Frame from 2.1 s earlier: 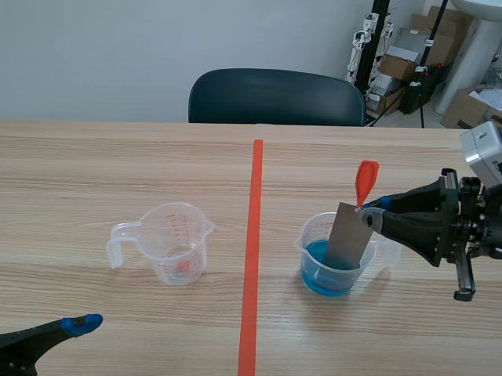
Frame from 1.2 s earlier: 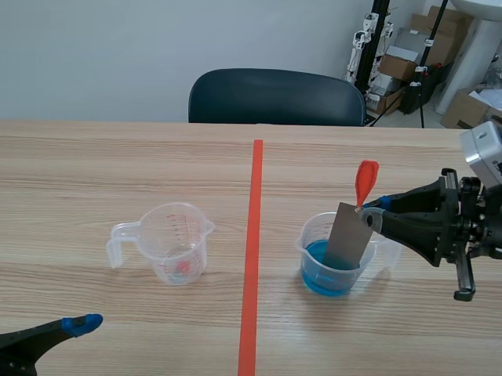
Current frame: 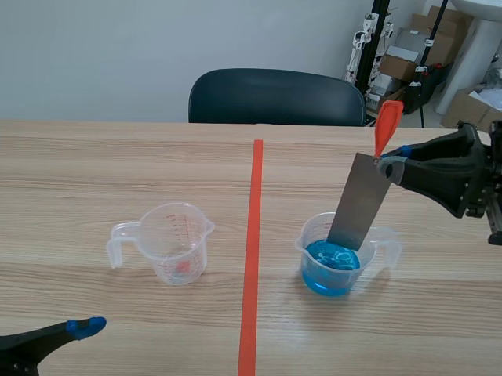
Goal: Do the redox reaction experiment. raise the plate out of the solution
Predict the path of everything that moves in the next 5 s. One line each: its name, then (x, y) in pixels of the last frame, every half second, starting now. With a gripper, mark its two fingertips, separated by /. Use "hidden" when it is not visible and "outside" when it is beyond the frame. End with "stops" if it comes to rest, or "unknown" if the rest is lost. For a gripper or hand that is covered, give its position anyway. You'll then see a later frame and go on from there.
metal plate with red ribbon: (360, 201) (366, 197) (378, 164) (378, 139) (371, 121) (365, 120) (372, 130) (373, 133) (366, 132) (368, 135) (369, 137)
robot's left gripper: (100, 333)/outside (100, 336)/outside (76, 362)/outside (43, 365)/(43, 365) outside outside (13, 224)/(13, 224) (81, 212)/(81, 212) (158, 201)/(158, 201) (220, 215)/(220, 215) (261, 199)/(261, 199)
robot's right gripper: (389, 163)/(389, 162) (395, 155)/(395, 155) (416, 118)/(416, 118) (417, 87)/(417, 87) (405, 64)/(405, 63) (398, 58)/(398, 58) (401, 70)/(401, 69) (399, 74)/(399, 74) (395, 71)/(395, 71) (395, 78)/(395, 77) (395, 78)/(395, 77)

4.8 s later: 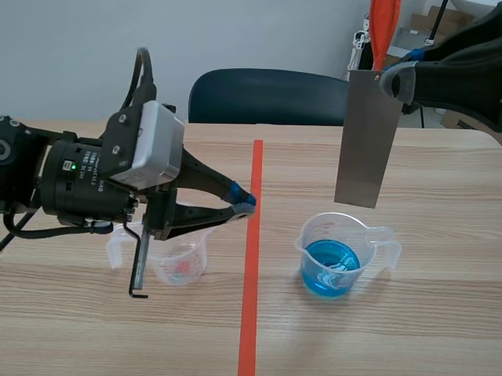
robot's left gripper: (248, 207)/(248, 207) (265, 184)/(265, 184) (262, 185)/(262, 185) (266, 185)/(266, 185) (275, 186)/(275, 186) (285, 186)/(285, 186) (292, 186)/(292, 186) (292, 183)/(292, 183) (299, 165)/(299, 165) stops

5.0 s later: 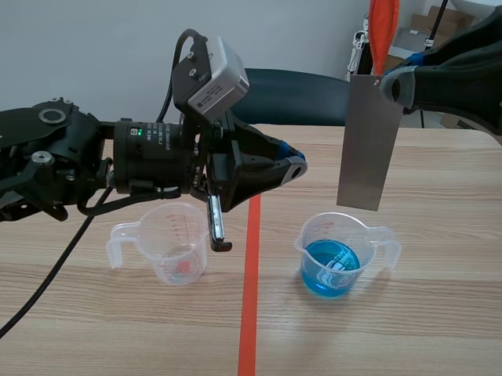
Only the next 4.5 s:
robot's left gripper: (299, 164)/(299, 164) (298, 163)/(298, 163) (298, 163)/(298, 163) (298, 163)/(298, 163) (293, 174)/(293, 174) (290, 180)/(290, 180) stops

